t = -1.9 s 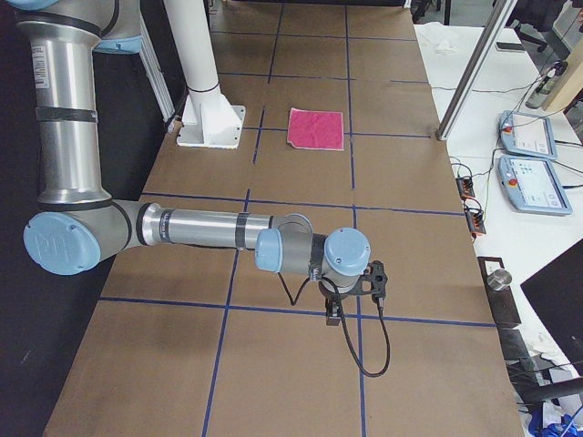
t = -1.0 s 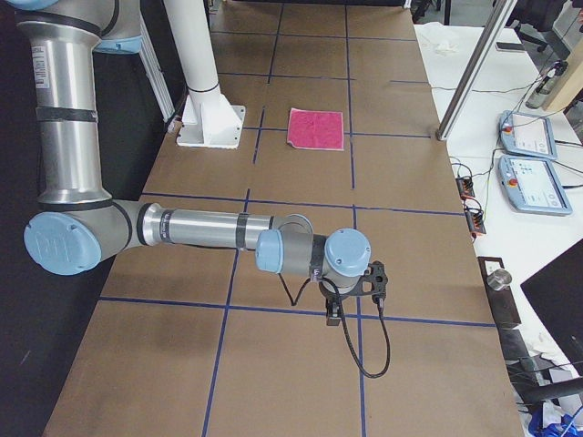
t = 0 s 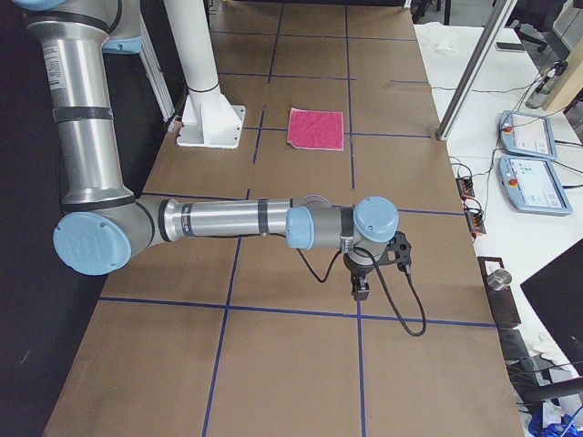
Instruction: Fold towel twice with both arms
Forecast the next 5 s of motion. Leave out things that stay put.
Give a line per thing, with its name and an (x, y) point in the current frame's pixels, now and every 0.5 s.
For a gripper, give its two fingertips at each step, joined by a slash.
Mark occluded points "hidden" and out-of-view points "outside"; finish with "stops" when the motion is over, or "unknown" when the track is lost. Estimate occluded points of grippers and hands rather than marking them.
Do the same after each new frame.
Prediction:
robot's left gripper: outside (334, 2)/(335, 10) (329, 35)/(332, 43) (316, 66)/(322, 75) (303, 91)/(311, 100) (296, 104)/(303, 112) (295, 108)/(300, 114) (295, 108)/(299, 113) (295, 109)/(298, 113) stops
robot's right gripper: (349, 262)/(353, 294) (357, 245)/(365, 275) (362, 208)/(365, 236) (362, 176)/(360, 201) (356, 162)/(350, 186) (353, 160)/(347, 183) stops

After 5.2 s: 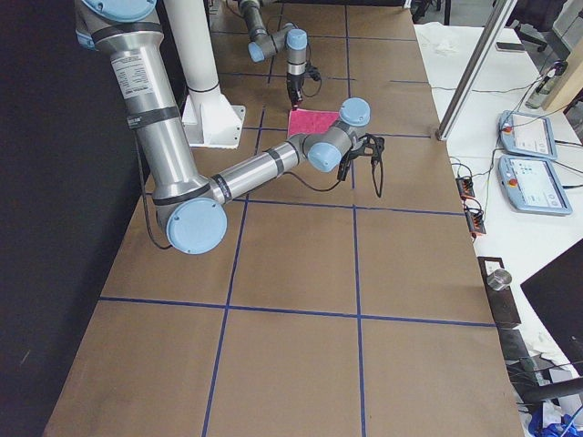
pink and grey towel: (315, 129) (315, 129) (315, 129) (316, 129) (317, 129) (317, 129) (319, 129) (320, 129) (322, 128) (326, 128) (329, 129)
robot's left gripper: (294, 111)/(295, 111) (295, 111)/(295, 111) (295, 111)/(295, 111) (295, 111)/(295, 111) (295, 111)/(295, 111) (295, 111)/(295, 111) (295, 111)/(295, 111) (295, 111)/(296, 111) (303, 108)/(303, 109) (314, 106)/(314, 106) (321, 108)/(321, 108)
robot's right gripper: (349, 156)/(342, 177) (331, 134)/(322, 153) (311, 128)/(301, 144) (301, 132)/(291, 146) (298, 137)/(289, 149) (294, 143)/(292, 145) (293, 144)/(293, 144) (295, 136)/(295, 136) (301, 136)/(301, 136) (313, 138)/(312, 138) (327, 135)/(327, 135)

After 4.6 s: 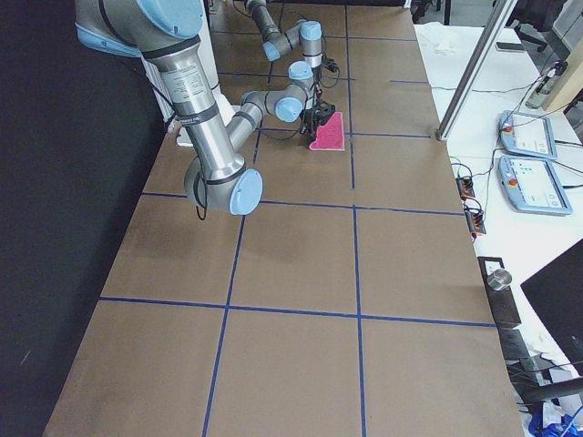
robot's left gripper: (315, 107)/(315, 107) (322, 108)/(322, 108) (329, 109)/(330, 109) (341, 102)/(348, 107) (343, 98)/(354, 104) (329, 103)/(340, 109) (319, 110)/(330, 116) (315, 113)/(325, 118) (315, 113)/(323, 118) (316, 114)/(322, 117) (319, 115)/(319, 115)
robot's right gripper: (314, 138)/(314, 138) (329, 135)/(329, 135) (341, 136)/(341, 136) (356, 139)/(355, 140) (370, 136)/(360, 149) (376, 137)/(366, 152) (378, 147)/(369, 164) (377, 152)/(369, 170) stops

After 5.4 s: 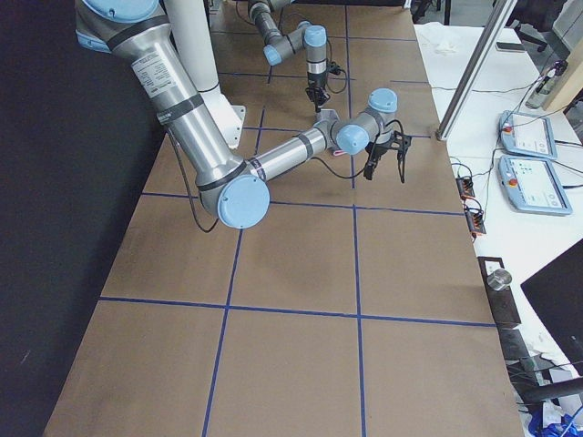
pink and grey towel: (336, 133) (339, 137) (341, 140) (343, 143) stops
robot's left gripper: (319, 113)/(319, 113) (330, 124)/(330, 124) (343, 134)/(343, 135) (348, 141)/(349, 141) (350, 147)/(350, 147) (348, 147)/(353, 149) (346, 140)/(360, 146) (345, 117)/(359, 123) (338, 72)/(346, 79) (338, 32)/(342, 38) outside/(337, 5)
robot's right gripper: (377, 160)/(369, 179) (370, 177)/(365, 198) (368, 194)/(365, 215) (368, 197)/(364, 219) (368, 197)/(364, 219) (368, 197)/(364, 219) (368, 197)/(365, 219) (370, 201)/(369, 224) (369, 232)/(374, 257) (360, 250)/(367, 279) (347, 259)/(351, 289)

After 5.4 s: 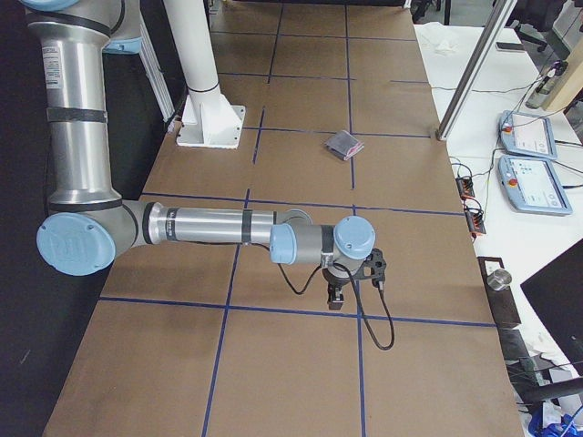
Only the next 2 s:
robot's right gripper: (330, 271)/(331, 302) (329, 280)/(328, 313) (328, 284)/(326, 319) (325, 289)/(322, 324) (323, 296)/(319, 331)

